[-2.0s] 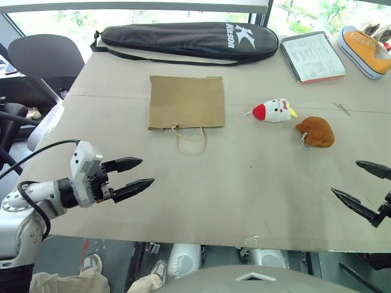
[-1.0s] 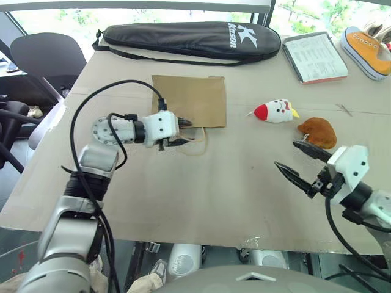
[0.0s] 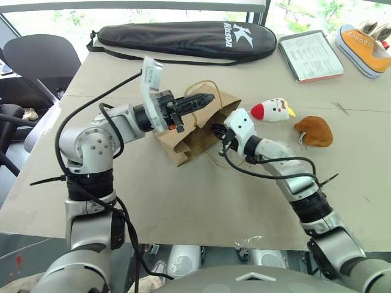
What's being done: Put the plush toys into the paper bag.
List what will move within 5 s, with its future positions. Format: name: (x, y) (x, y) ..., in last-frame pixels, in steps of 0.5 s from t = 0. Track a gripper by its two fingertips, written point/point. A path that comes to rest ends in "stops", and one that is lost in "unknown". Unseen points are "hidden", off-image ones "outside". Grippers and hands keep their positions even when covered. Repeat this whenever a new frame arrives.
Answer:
brown paper bag: (195, 124) (193, 124) (189, 126) (185, 126) (182, 129) (183, 129) (183, 128) (186, 125) (190, 125) stops
white and red plush toy: (272, 111) (272, 111) (272, 111) (272, 111) (272, 111) (272, 111) (270, 109) (264, 104) (224, 111) (199, 126) (193, 129)
left gripper: (214, 96)/(214, 97) (214, 95)/(214, 96) (203, 82)/(203, 83) (190, 68)/(191, 70) (189, 77)/(189, 79) (190, 75)/(191, 77) (190, 71)/(190, 73) (190, 63)/(192, 65) (202, 62)/(203, 64) (204, 68)/(205, 69) (200, 66)/(201, 67)
right gripper: (212, 125)/(211, 128) (192, 126)/(191, 129) (191, 127)/(190, 130) (189, 128)/(188, 131) (227, 109)/(208, 133) (279, 103)/(268, 112) (270, 102)/(261, 112) (267, 99)/(259, 108) (223, 108)/(219, 117) (200, 120)/(194, 132) (263, 117)/(244, 128)

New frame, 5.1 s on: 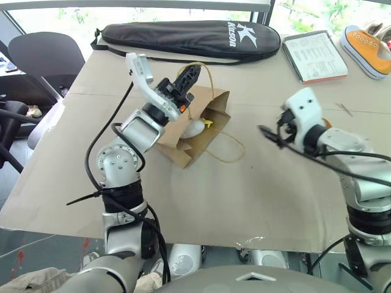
brown paper bag: (191, 125) (192, 124) (192, 123) (186, 118) (181, 117) (178, 116) (176, 117) (178, 117) (173, 118) (167, 126) (165, 138)
white and red plush toy: (192, 129) (191, 128) (189, 127) (181, 125) (175, 124) (171, 121) (169, 121) (173, 123) (173, 123) (169, 132) (166, 142)
brown plush toy: (315, 132) (277, 127) (228, 120) (200, 117) (192, 121) (190, 117) (195, 115) (197, 115) (205, 111) (189, 121) (184, 135)
left gripper: (199, 65)/(200, 67) (200, 57)/(201, 58) (202, 49)/(204, 51) (201, 46)/(203, 48) (198, 52)/(200, 53) (189, 50)/(191, 52) (183, 48)/(185, 50) (184, 46)/(185, 48) (180, 48)/(182, 50) (190, 56)/(192, 58) (189, 60)/(191, 62)
right gripper: (279, 116)/(258, 126) (265, 116)/(251, 123) (223, 113)/(215, 119) (198, 112)/(192, 117) (191, 118)/(186, 122) (189, 114)/(184, 119) (193, 112)/(188, 116) (195, 112)/(191, 116) (200, 107)/(195, 113) (183, 116)/(177, 119) (179, 129)/(174, 135)

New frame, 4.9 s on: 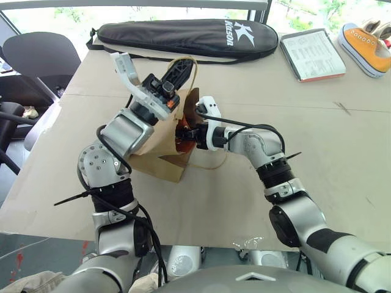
brown paper bag: (165, 137) (164, 141) (164, 139) (164, 136) (163, 136) (164, 132) (171, 129) (172, 128) (191, 117) (214, 102) (230, 94)
white and red plush toy: (166, 141) (166, 147) (167, 146) (166, 144) (166, 143) (164, 140) (170, 137) (170, 136) (193, 127) (222, 116) (243, 109)
brown plush toy: (184, 134) (186, 139) (195, 142) (207, 144) (207, 144) (208, 143) (208, 143) (208, 142) (217, 123) (231, 102) (239, 89)
left gripper: (191, 59)/(193, 60) (182, 65)/(184, 67) (181, 64)/(183, 66) (182, 64)/(184, 66) (183, 65)/(185, 67) (181, 63)/(183, 65) (188, 60)/(189, 62) (186, 62)/(188, 64) (185, 50)/(187, 52) (184, 35)/(186, 37) (192, 32)/(194, 34)
right gripper: (180, 129)/(175, 133) (177, 130)/(171, 142) (210, 133)/(195, 145) (234, 141)/(224, 148) (228, 146)/(227, 148) (228, 141)/(227, 143) (232, 148)/(231, 150) (224, 146)/(223, 148) (238, 99)/(237, 102) (258, 46)/(256, 49) (276, 15)/(274, 18)

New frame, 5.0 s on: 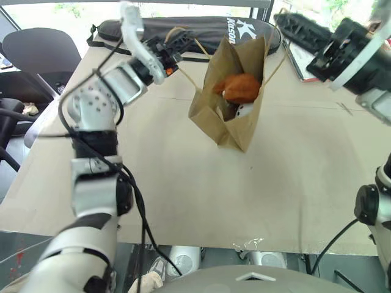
brown paper bag: (230, 94) (255, 100) (255, 100) (249, 100) (256, 98) (250, 96) (232, 95) (234, 97) (243, 102) (238, 95) (249, 116)
white and red plush toy: (243, 109) (257, 115) (257, 114) (251, 112) (255, 109) (252, 105) (237, 100) (233, 104) (236, 111) (233, 103) (246, 124)
brown plush toy: (239, 89) (258, 97) (257, 96) (249, 95) (257, 92) (253, 90) (236, 87) (238, 92) (245, 98) (246, 85) (262, 108)
left gripper: (192, 32)/(194, 34) (218, 53)/(219, 55) (208, 61)/(222, 76) (193, 78)/(204, 101) (176, 71)/(188, 100) (177, 75)/(193, 104) (202, 103)/(218, 125) (203, 101)/(224, 125) (209, 104)/(231, 128) (215, 107)/(221, 110) (216, 118)/(219, 120)
right gripper: (276, 15)/(274, 18) (290, 71)/(272, 77) (323, 96)/(308, 109) (306, 125)/(304, 128) (288, 124)/(286, 127) (269, 123)/(267, 126) (243, 120)/(241, 124) (223, 118)/(222, 122) (228, 123)/(227, 127) (243, 118)/(240, 122) (291, 139)/(272, 174)

